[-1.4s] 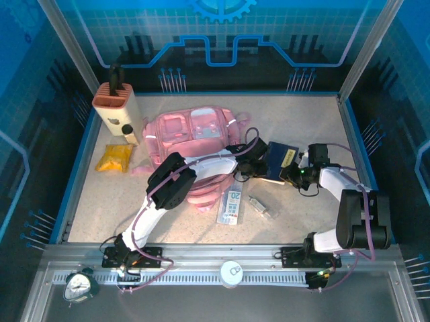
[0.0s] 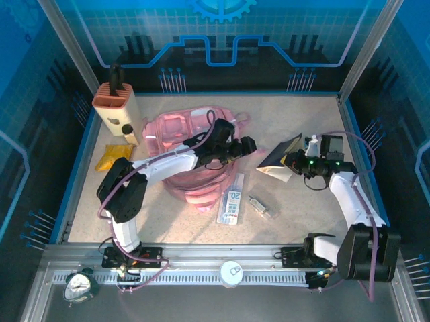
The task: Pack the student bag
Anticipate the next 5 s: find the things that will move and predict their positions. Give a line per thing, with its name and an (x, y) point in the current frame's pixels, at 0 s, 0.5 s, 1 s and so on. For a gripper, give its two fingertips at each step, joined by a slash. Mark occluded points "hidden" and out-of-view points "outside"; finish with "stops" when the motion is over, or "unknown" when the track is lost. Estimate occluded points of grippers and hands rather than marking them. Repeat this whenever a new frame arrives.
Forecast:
dark blue book with yellow label: (282, 158) (268, 148) (255, 138) (248, 136) (249, 137) (252, 135) (257, 131) (255, 129) (254, 132) (258, 136) (261, 141)
robot's left gripper: (237, 156)/(254, 149) (235, 154)/(249, 141) (239, 146)/(246, 136) (237, 143)/(244, 134) (237, 148)/(243, 142) (239, 144)/(241, 143) (246, 139)/(247, 138) (243, 138)/(244, 137) (240, 141)/(242, 140) (219, 149)/(234, 149) (210, 162)/(224, 168)
robot's right gripper: (283, 161)/(283, 161) (267, 154)/(267, 154) (260, 150)/(261, 151) (260, 153)/(260, 153) (261, 153)/(261, 154) (261, 152)/(266, 155) (257, 145)/(263, 157) (258, 140)/(260, 147) (260, 147)/(261, 148) (268, 153)/(269, 153) (271, 159)/(272, 160)

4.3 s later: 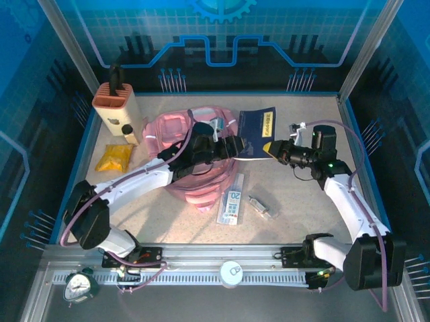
pink backpack: (193, 153) (193, 153) (193, 153) (193, 153) (193, 154) (193, 154) (192, 154) (194, 153) (195, 152) (195, 148) (195, 143)
dark blue book with yellow label: (257, 134) (260, 139) (263, 144) (265, 150) (249, 159) (224, 158) (200, 151) hidden hidden hidden hidden
robot's left gripper: (231, 146)/(242, 143) (206, 154)/(223, 159) (217, 170)/(225, 174) (222, 172)/(222, 172) (216, 139)/(217, 139) (215, 124)/(216, 124) (217, 122)/(217, 122) (215, 123)/(218, 124) (181, 144)/(193, 140) (146, 159)/(156, 150) (145, 160)/(155, 151)
robot's right gripper: (265, 148)/(265, 148) (269, 158)/(270, 159) (273, 159)/(274, 160) (274, 162)/(275, 162) (264, 168)/(265, 168) (227, 171)/(228, 171) (206, 157)/(208, 158) (210, 158)/(222, 162) (226, 169)/(243, 171) (212, 185)/(229, 189) (229, 171)/(235, 173)

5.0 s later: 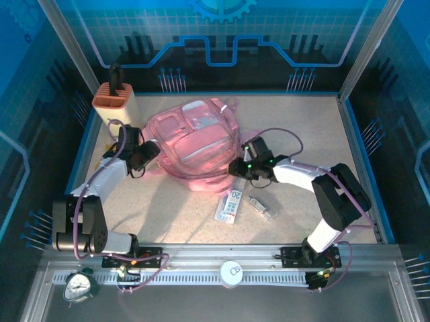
pink backpack: (195, 143) (200, 137) (202, 137) (206, 136) (210, 135) (213, 134) (214, 134) (215, 134) (216, 134) stops
robot's left gripper: (145, 160)/(155, 151) (159, 163)/(167, 154) (166, 152)/(167, 152) (175, 153)/(176, 153) (183, 157)/(183, 156) (185, 158)/(186, 158) (187, 158)/(187, 158) (188, 158)/(189, 158) (190, 159)/(190, 158) (191, 160)/(191, 159) (189, 163)/(190, 163)
robot's right gripper: (230, 171)/(236, 172) (244, 154)/(249, 155) (242, 146)/(249, 148) (245, 126)/(257, 130) (225, 151)/(240, 149) (198, 181)/(206, 177) (195, 174)/(204, 168) (198, 171)/(204, 166) (201, 169)/(201, 168) (203, 170)/(204, 170) (212, 174)/(212, 174)

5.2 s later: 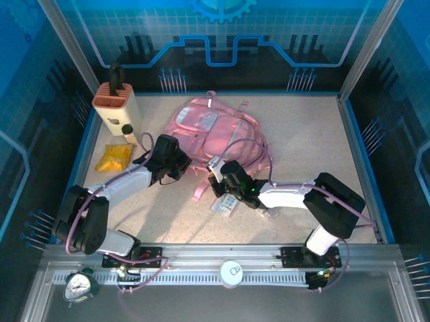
pink backpack: (216, 138) (217, 138) (217, 138) (217, 137) (214, 137) (212, 136) (209, 136) (207, 136) (207, 136) stops
robot's left gripper: (190, 163)/(190, 163) (192, 164)/(192, 163) (191, 163)/(191, 163) (190, 164)/(190, 164) (183, 161)/(183, 161) (178, 151)/(181, 147) (197, 175)/(205, 164) (208, 170)/(209, 167) stops
robot's right gripper: (211, 176)/(211, 176) (195, 178)/(202, 172) (200, 171)/(200, 171) (207, 175)/(208, 175) (223, 178)/(223, 178) (228, 178)/(229, 178) (226, 178)/(227, 178) (227, 178)/(227, 178) (223, 174)/(224, 174) (220, 175)/(224, 173) (227, 174)/(227, 174)

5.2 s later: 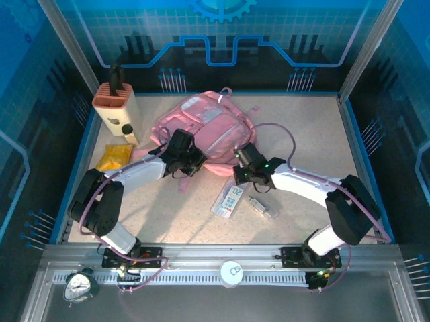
pink backpack: (204, 133) (210, 129) (209, 131) (209, 131) (203, 136) (200, 138) (200, 138) (200, 138) (196, 141) (192, 144) (192, 143)
robot's left gripper: (204, 161)/(204, 160) (189, 145)/(190, 143) (191, 173)/(198, 163) (203, 167)/(203, 167) (178, 161)/(178, 161) (171, 164)/(177, 156) (202, 177)/(206, 169) (200, 175)/(200, 174) (177, 175)/(177, 174) (170, 177)/(170, 177) (165, 175)/(167, 173)
robot's right gripper: (240, 172)/(241, 172) (221, 173)/(221, 173) (214, 178)/(215, 178) (216, 177)/(216, 177) (227, 172)/(228, 172) (215, 178)/(215, 178) (215, 179)/(215, 179) (215, 180)/(215, 179) (232, 172)/(232, 172) (238, 165)/(239, 165) (234, 164)/(238, 163)

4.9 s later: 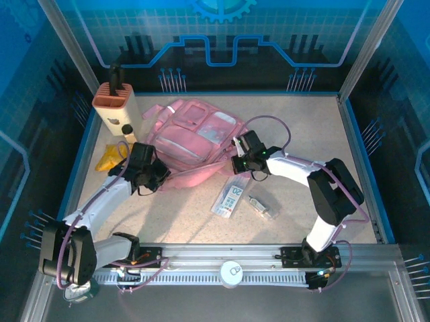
pink backpack: (192, 143) (193, 143) (192, 144) (192, 143) (196, 141) (214, 132) (221, 129) stops
robot's left gripper: (167, 175)/(167, 174) (175, 169)/(182, 163) (201, 168)/(210, 163) (209, 175)/(216, 172) (201, 183)/(205, 182) (194, 164)/(201, 160) (230, 150)/(240, 149) (227, 151)/(237, 151) (225, 153)/(234, 154) (220, 155)/(230, 155) (220, 155)/(229, 155)
robot's right gripper: (236, 163)/(237, 163) (230, 154)/(242, 154) (226, 144)/(235, 147) (227, 143)/(230, 145) (230, 138)/(230, 138) (246, 137)/(246, 137) (247, 139)/(248, 139) (246, 135)/(246, 135) (246, 138)/(247, 140) (241, 148)/(247, 156) (239, 147)/(246, 158)

